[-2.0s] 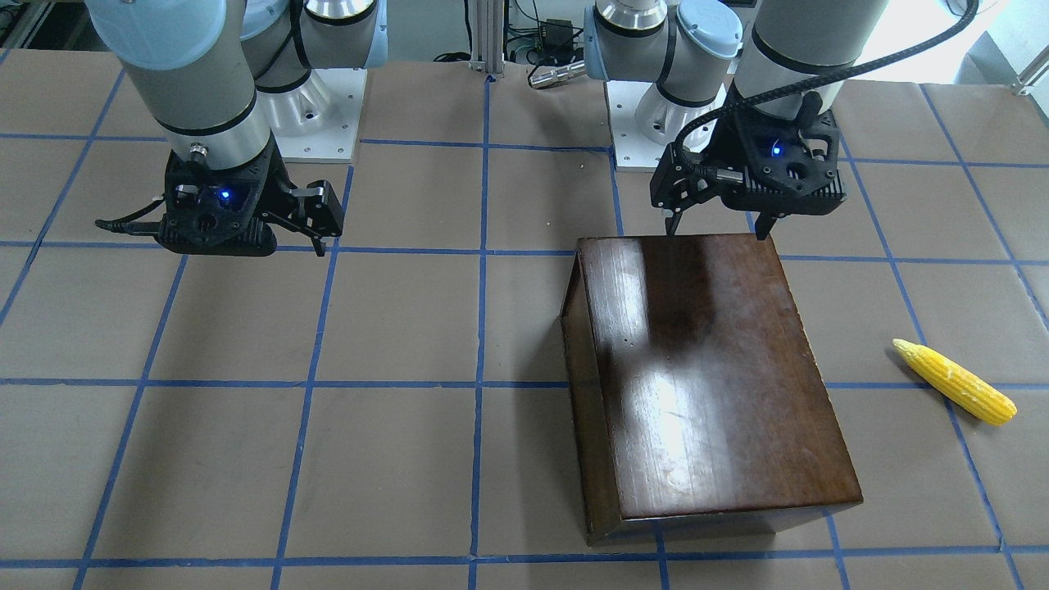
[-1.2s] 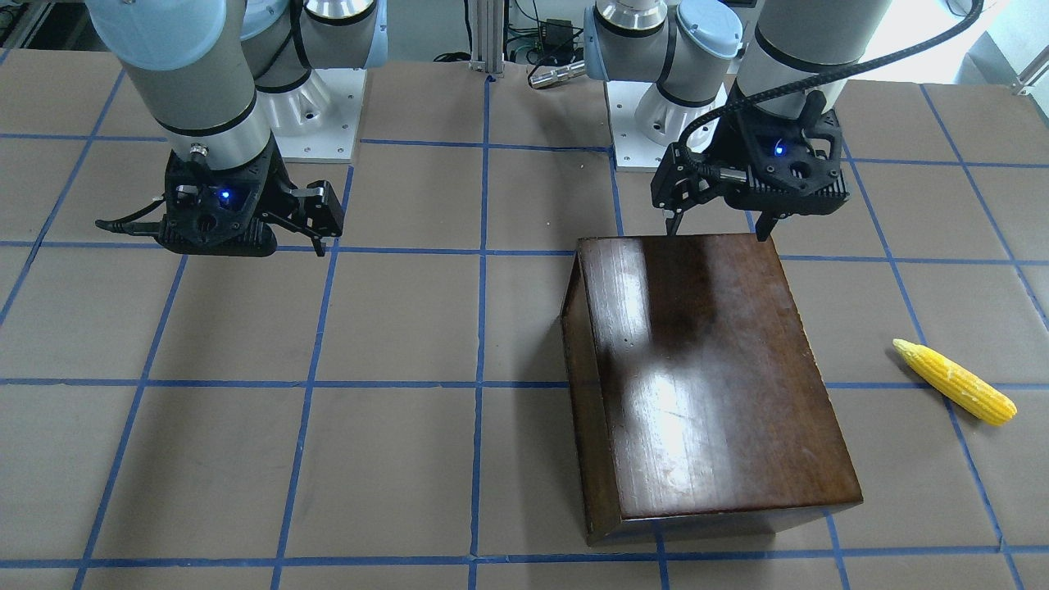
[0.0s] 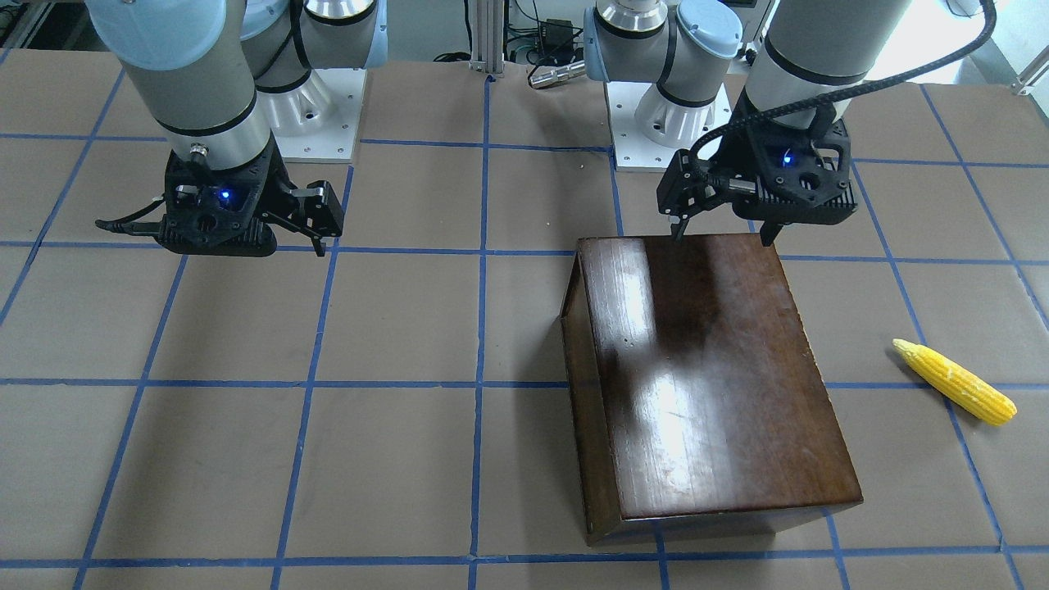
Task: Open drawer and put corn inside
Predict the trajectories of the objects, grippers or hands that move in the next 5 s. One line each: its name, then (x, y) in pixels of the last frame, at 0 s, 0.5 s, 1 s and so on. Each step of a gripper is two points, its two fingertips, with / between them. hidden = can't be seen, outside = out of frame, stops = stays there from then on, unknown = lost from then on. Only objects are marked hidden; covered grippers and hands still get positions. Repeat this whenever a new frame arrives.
robot's left gripper: (759, 242)/(678, 238) (838, 265)/(761, 257) (901, 300)/(834, 286) (906, 320)/(847, 308) (898, 338)/(842, 326) (878, 346)/(825, 338) (859, 352)/(809, 343) (855, 358)/(807, 350) (848, 362)/(801, 355) (843, 365)/(797, 359) (838, 370)/(793, 364)

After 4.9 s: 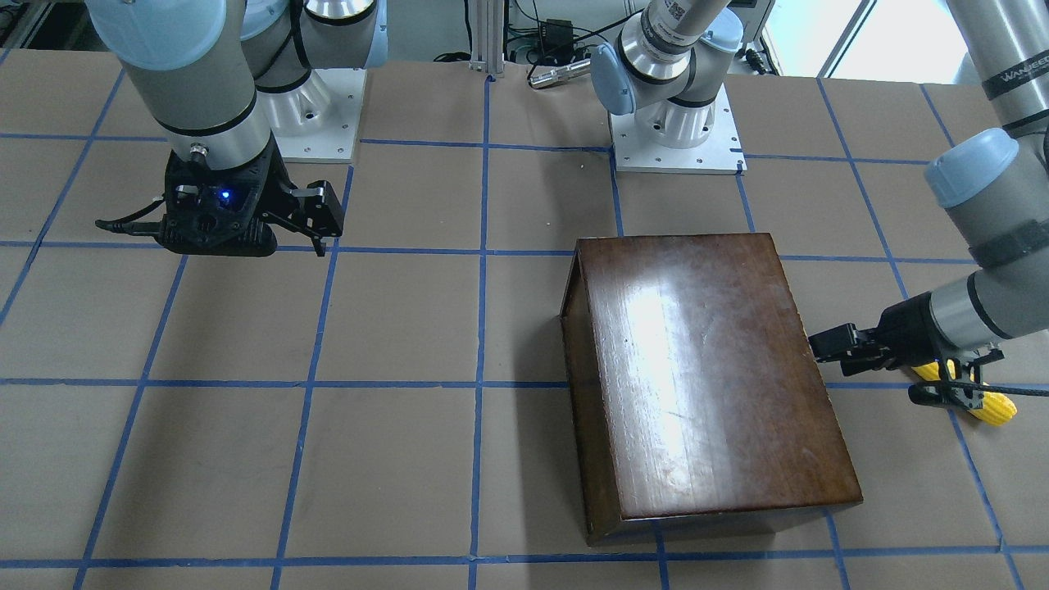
wooden drawer with pale interior: hidden hidden (726, 375) (747, 374) (771, 372) (796, 371) (806, 370) (812, 369) stops
robot's left gripper: (838, 369)/(793, 362) (842, 374)/(797, 369) (852, 377)/(805, 374) (868, 374)/(822, 371) (893, 368)/(848, 367) (918, 362)/(873, 361) (929, 359)/(883, 357) (940, 356)/(892, 354) (987, 342)/(932, 342) (1036, 337)/(982, 344) (1027, 364)/(978, 373)

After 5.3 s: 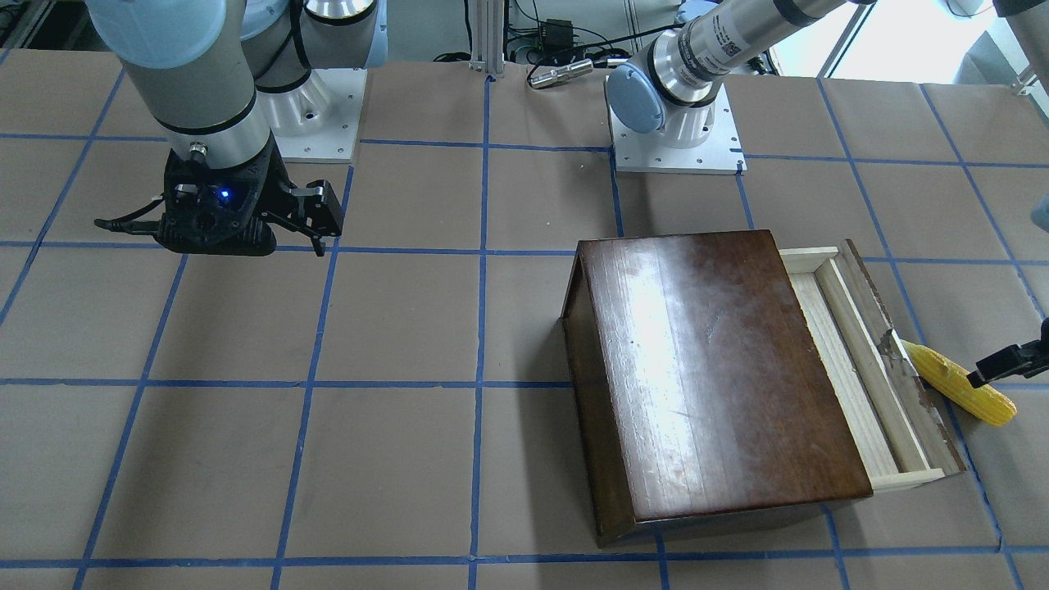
yellow corn cob: (956, 382) (956, 382) (956, 382) (965, 378) (977, 373) (987, 365) (988, 333) (978, 309) (934, 314) (891, 319) (876, 329)
robot's left gripper: (1018, 373)/(971, 382) (997, 378)/(953, 388) (981, 384)/(940, 392) (976, 394)/(948, 399) (976, 398)/(962, 400) (993, 384)/(978, 385) (1014, 350)/(995, 349) (975, 331)/(953, 329) (904, 338)/(881, 335) (887, 350)/(867, 349) (874, 356)/(855, 357)

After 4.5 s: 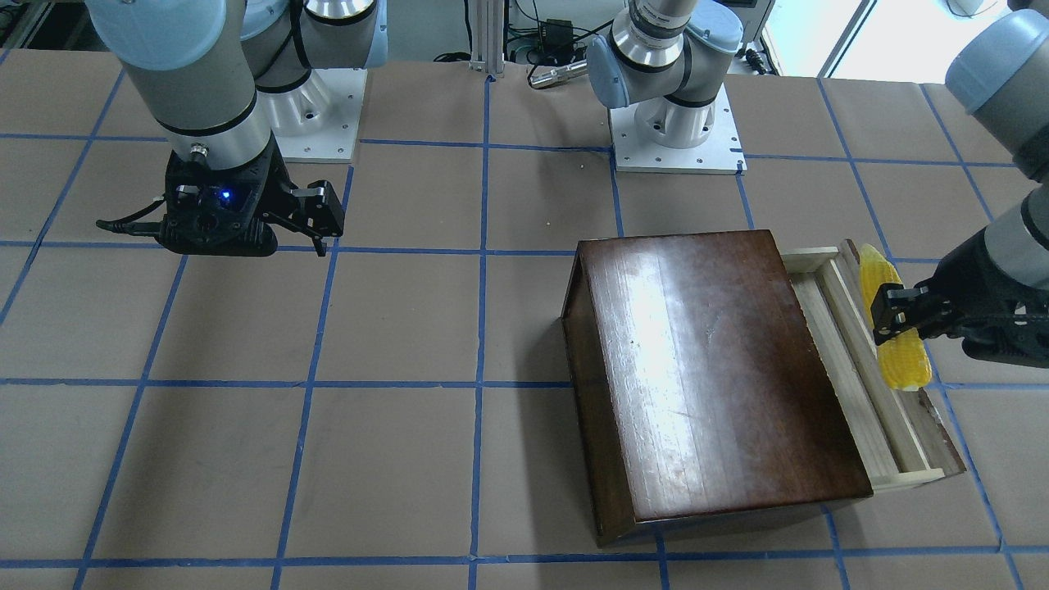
yellow corn cob: (892, 318) (877, 328) (862, 338) (850, 348) (837, 359) stops
robot's left gripper: (888, 349)/(868, 348) (874, 356)/(855, 357) (869, 359)/(850, 359) (870, 361)/(846, 361) (899, 355)/(836, 355) (908, 333)/(840, 334) (844, 280)/(768, 280) (757, 241)/(675, 237) (738, 237)/(656, 234) (752, 233)/(671, 233) (754, 233)/(673, 232)

